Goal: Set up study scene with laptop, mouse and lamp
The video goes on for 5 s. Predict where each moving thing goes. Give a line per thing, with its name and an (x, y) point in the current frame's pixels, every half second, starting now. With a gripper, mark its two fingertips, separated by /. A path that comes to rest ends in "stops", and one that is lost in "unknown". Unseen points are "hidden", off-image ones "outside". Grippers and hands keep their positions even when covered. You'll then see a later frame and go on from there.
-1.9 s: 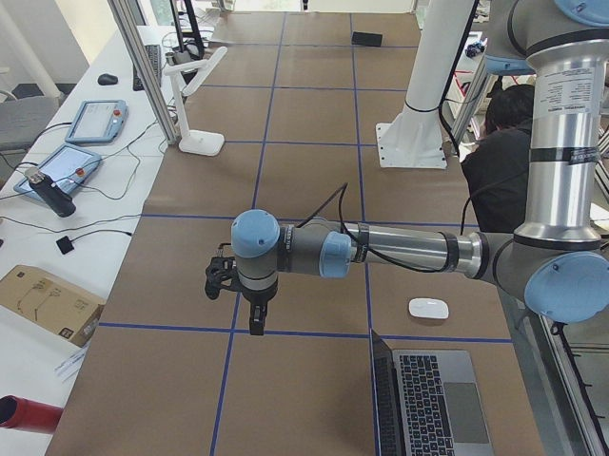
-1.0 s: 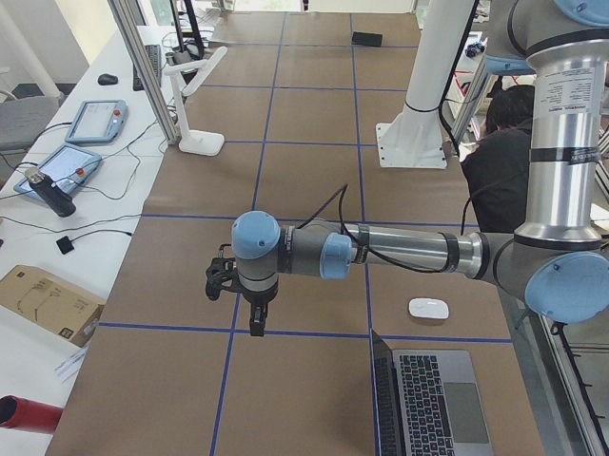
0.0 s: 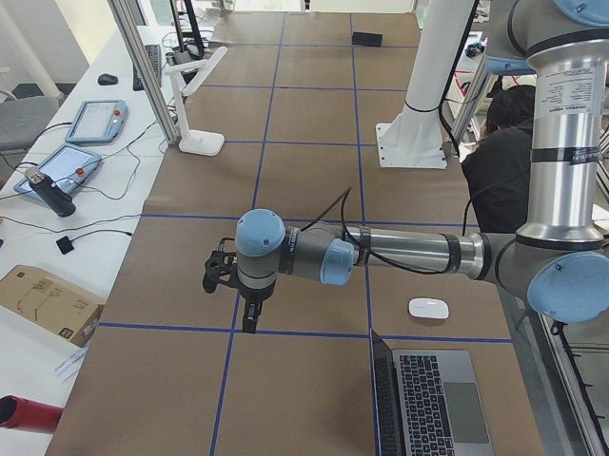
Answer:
grey laptop: (430, 407) (430, 407) (430, 407) (430, 407) (430, 407) (430, 407) (430, 407) (430, 407) (427, 407) (406, 407) (384, 407)
robot's left gripper: (250, 326)/(258, 291) (252, 330)/(259, 296) (259, 340)/(263, 305) (278, 362)/(272, 325) (331, 388)/(306, 358) (370, 392)/(335, 372) (390, 398)/(353, 380) (399, 405)/(361, 388) (392, 404)/(371, 395) (379, 398)/(374, 396) (354, 384)/(351, 383)

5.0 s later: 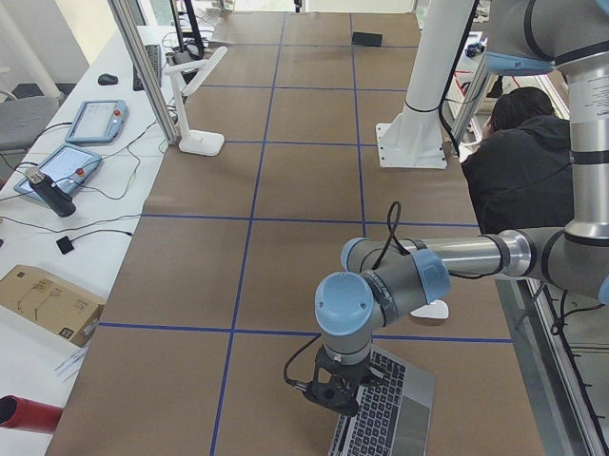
grey laptop: (383, 407) (322, 370) (291, 292) (263, 212) (275, 198) (288, 184) (294, 173) (284, 165) (279, 164) (274, 165) (269, 166)
robot's left gripper: (352, 383)/(349, 382) (303, 339)/(300, 338) (246, 246)/(244, 246) (240, 175)/(238, 175) (256, 149)/(254, 149) (273, 133)/(271, 134) (270, 127)/(269, 128) (260, 126)/(258, 126) (250, 128)/(249, 128) (245, 132)/(244, 132) (239, 136)/(238, 136)

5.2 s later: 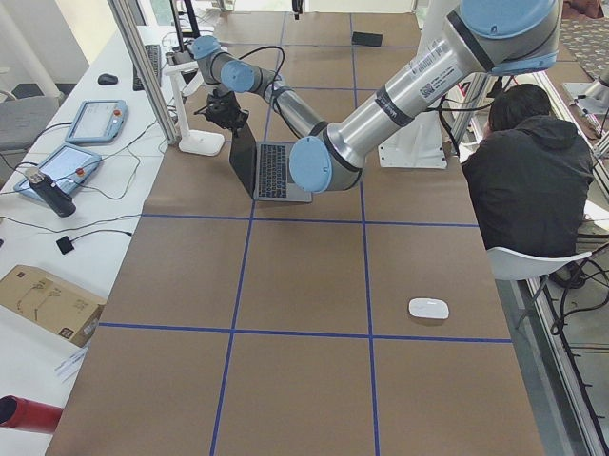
robot's left gripper: (238, 137)/(236, 137) (239, 136)/(237, 136) (244, 135)/(224, 134) (246, 141)/(222, 133) (260, 155)/(239, 141) (268, 184)/(255, 165) (269, 191)/(258, 171) stops
robot's right gripper: (298, 21)/(302, 15) (298, 21)/(302, 16) (297, 22)/(300, 16) (294, 24)/(296, 18) (308, 28)/(308, 23) (330, 32)/(327, 30) (343, 36)/(337, 35) (348, 37)/(341, 37) (355, 36)/(348, 36) (360, 36)/(353, 36) (361, 36)/(354, 36)

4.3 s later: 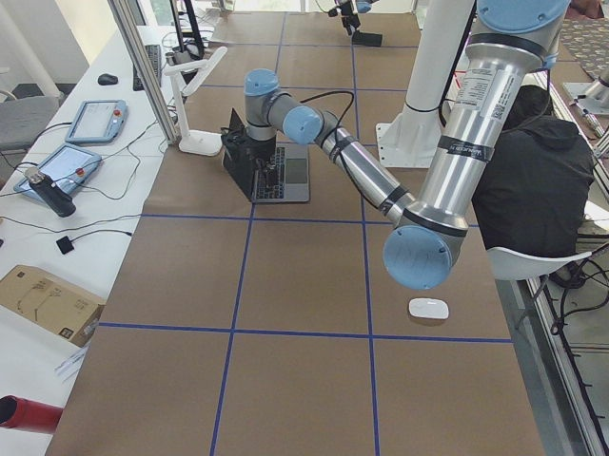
black mouse pad: (366, 39) (367, 39) (368, 39) (368, 39) (366, 38) (363, 38) (359, 36) (348, 36) (339, 46) (330, 58) (324, 73)
robot's right gripper: (359, 36)/(352, 36) (361, 36)/(354, 36) (363, 35)/(355, 35) (363, 36)/(357, 36) (362, 38)/(359, 38) (360, 38)/(360, 38) (355, 29)/(355, 29) (345, 25)/(345, 25) (332, 31)/(332, 31) (329, 49)/(329, 49) (323, 67)/(323, 67)

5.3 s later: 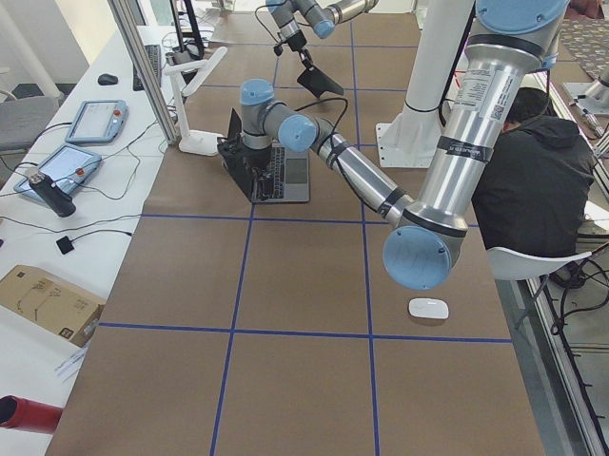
black mouse pad: (320, 83) (316, 97) (314, 104) (312, 111) (310, 117) (309, 121) (307, 124) stops
robot's left gripper: (264, 199)/(252, 180) (262, 201)/(251, 182) (262, 201)/(251, 182) (262, 203)/(250, 184) (261, 203)/(250, 185) (261, 204)/(250, 186) (261, 205)/(250, 186) (261, 205)/(249, 186) (261, 207)/(249, 189) (260, 217)/(251, 197) (282, 239)/(275, 215)
robot's right gripper: (316, 75)/(316, 75) (306, 89)/(306, 89) (300, 105)/(300, 105) (298, 117)/(298, 117) (296, 121)/(296, 121) (294, 122)/(294, 122) (291, 125)/(291, 125) (285, 127)/(287, 123) (271, 123)/(275, 116) (260, 111)/(264, 104) (264, 92)/(269, 85)

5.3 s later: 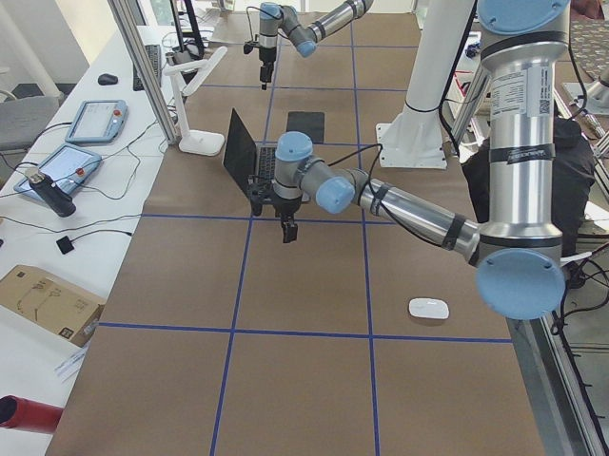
robot's left gripper: (310, 264)/(303, 238) (351, 282)/(344, 255) (375, 293)/(368, 267) (397, 302)/(391, 277) (410, 306)/(406, 280) (417, 314)/(415, 288) (419, 322)/(417, 296) (421, 319)/(420, 293) (424, 319)/(423, 293) (427, 319)/(426, 294) (430, 321)/(429, 296)
robot's right gripper: (272, 82)/(276, 75) (282, 76)/(285, 69) stops

